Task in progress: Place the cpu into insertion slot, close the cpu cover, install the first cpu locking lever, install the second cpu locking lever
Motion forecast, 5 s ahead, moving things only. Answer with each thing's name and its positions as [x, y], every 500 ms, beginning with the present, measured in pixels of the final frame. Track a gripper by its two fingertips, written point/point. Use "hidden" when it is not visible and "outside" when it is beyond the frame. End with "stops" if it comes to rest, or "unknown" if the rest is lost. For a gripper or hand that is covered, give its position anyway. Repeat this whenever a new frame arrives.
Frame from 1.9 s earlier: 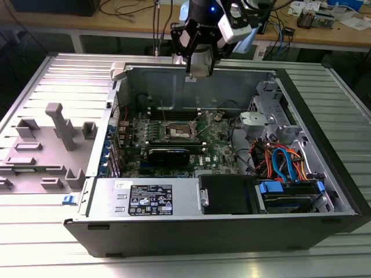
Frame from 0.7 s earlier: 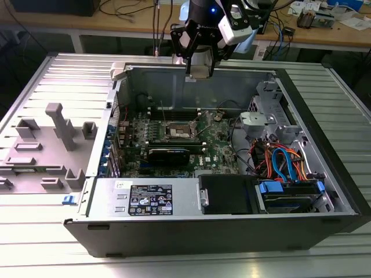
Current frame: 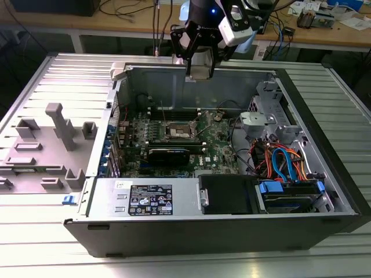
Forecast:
gripper: [209, 75]/[189, 73] [209, 75]/[189, 74] [209, 76]/[190, 75] [209, 77]/[190, 75] [209, 77]/[190, 75] [209, 77]/[190, 75] [210, 77]/[190, 75] [210, 78]/[191, 75] [210, 79]/[191, 76] [210, 81]/[191, 77] [210, 82]/[191, 78]

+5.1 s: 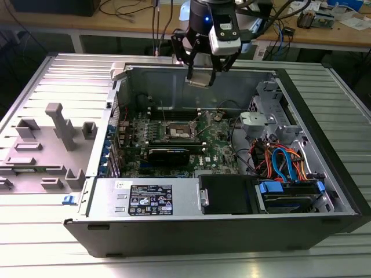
silver CPU chip: [200, 79] [200, 81] [200, 83] [200, 84] [200, 85] stops
gripper: [210, 83]/[191, 78] [210, 85]/[192, 79] [210, 86]/[192, 80] [210, 88]/[192, 82] [210, 89]/[192, 83] [210, 89]/[192, 83] [210, 89]/[192, 83] [210, 89]/[192, 83] [210, 90]/[193, 83] [210, 91]/[194, 83] [210, 93]/[194, 85]

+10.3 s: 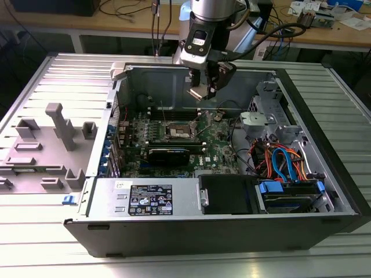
silver CPU chip: [200, 92] [200, 92] [200, 93] [200, 94] [200, 94] [200, 94] [200, 96] [200, 97] [199, 100] [199, 103] [198, 103]
gripper: [209, 97]/[196, 87] [209, 98]/[196, 88] [208, 100]/[197, 89] [207, 101]/[197, 90] [207, 101]/[197, 90] [207, 101]/[197, 90] [207, 101]/[197, 90] [207, 104]/[197, 93] [206, 107]/[197, 95] [205, 109]/[197, 97] [203, 110]/[196, 98]

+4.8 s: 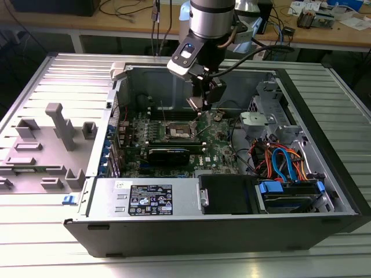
silver CPU chip: [199, 103] [198, 104] [197, 105] [197, 106] [197, 108] [196, 109] [195, 111] [193, 113] stops
gripper: [204, 109]/[197, 98] [203, 111]/[196, 99] [202, 113]/[196, 101] [202, 114]/[196, 102] [201, 116]/[197, 104] [201, 117]/[197, 104] [201, 117]/[197, 104] [196, 122]/[193, 109] stops

